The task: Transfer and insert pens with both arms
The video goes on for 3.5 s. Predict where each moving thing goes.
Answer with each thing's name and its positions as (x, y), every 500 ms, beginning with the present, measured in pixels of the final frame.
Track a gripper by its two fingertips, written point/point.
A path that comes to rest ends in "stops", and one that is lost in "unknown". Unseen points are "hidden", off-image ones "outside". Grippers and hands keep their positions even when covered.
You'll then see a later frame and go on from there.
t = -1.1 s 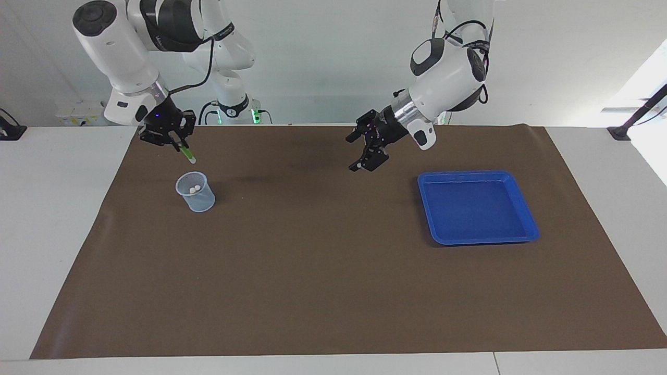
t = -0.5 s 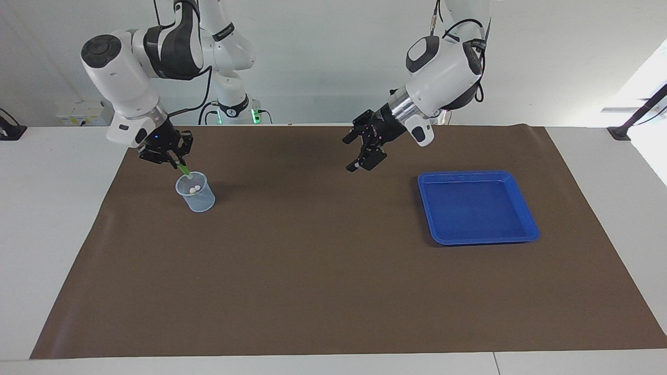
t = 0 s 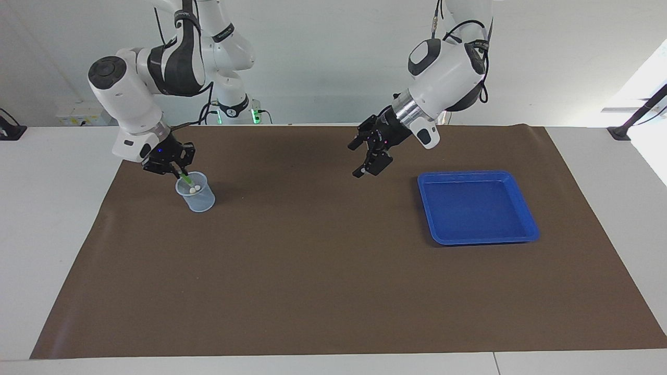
green pen with white cap: (185, 179) (194, 191) stops
robot's left gripper: (356, 177)/(351, 152) (374, 181)/(374, 157) (418, 165)/(435, 149) (466, 145)/(498, 139) (474, 133)/(509, 135) (478, 129)/(513, 132) (480, 130)/(515, 131) (483, 129)/(519, 130)
robot's right gripper: (179, 177)/(186, 174) (159, 170)/(190, 159) (149, 140)/(185, 134) (150, 146)/(184, 141) (139, 148)/(175, 146) (141, 148)/(177, 148) (138, 148)/(174, 148) (134, 147)/(171, 147)

